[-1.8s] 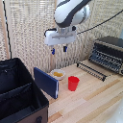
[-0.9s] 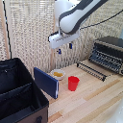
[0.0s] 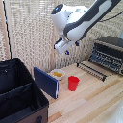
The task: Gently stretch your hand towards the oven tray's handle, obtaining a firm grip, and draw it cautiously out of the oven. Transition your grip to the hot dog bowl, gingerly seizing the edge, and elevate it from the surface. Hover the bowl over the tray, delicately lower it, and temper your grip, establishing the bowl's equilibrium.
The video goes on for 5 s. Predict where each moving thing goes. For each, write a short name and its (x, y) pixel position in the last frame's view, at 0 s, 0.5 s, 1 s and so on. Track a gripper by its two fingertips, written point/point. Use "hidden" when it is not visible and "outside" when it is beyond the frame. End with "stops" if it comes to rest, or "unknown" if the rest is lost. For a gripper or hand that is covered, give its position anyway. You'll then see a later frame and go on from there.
gripper: (77, 46)/(69, 53) (79, 46)/(72, 54) (82, 47)/(76, 56) (88, 49)/(82, 57) (94, 49)/(87, 57) (98, 49)/(92, 56) (100, 51)/(95, 59) (102, 53)/(97, 61) (104, 53)/(100, 61) (106, 54)/(102, 62) (105, 55)/(103, 61)

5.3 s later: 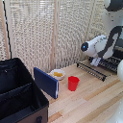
metal oven tray: (113, 54) (111, 55) (110, 56) (108, 56) (106, 57) (104, 58) stops
gripper: (106, 56)/(105, 59) (106, 56)/(106, 57) (102, 57)/(102, 58) (97, 59)/(96, 60) (93, 62)/(93, 63) (93, 58)/(90, 64) (92, 50)/(88, 58) (91, 49)/(85, 57) (91, 48)/(83, 54) (88, 50)/(78, 54) (81, 54)/(71, 56)

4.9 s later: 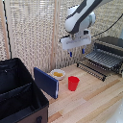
white bowl with yellow food: (58, 75) (58, 75) (58, 75) (58, 75) (58, 74) (59, 72) (59, 67) (58, 62) (61, 55) (65, 48) (73, 46)
gripper: (83, 53)/(72, 55) (76, 61)/(66, 62) (72, 67)/(62, 67) (70, 71)/(61, 71) (70, 73)/(61, 74) (67, 74)/(64, 75) (65, 71)/(65, 71) (65, 65)/(65, 65) (67, 53)/(66, 53) (71, 48)/(70, 48) (80, 47)/(79, 47)

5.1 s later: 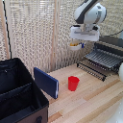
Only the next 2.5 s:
white bowl with yellow food: (75, 46) (81, 46) (88, 47) (96, 49) (99, 53) (99, 57)
gripper: (82, 47)/(81, 47) (88, 48)/(87, 48) (95, 49)/(95, 49) (105, 50)/(104, 50) (109, 54)/(108, 54) (111, 56)/(106, 54)

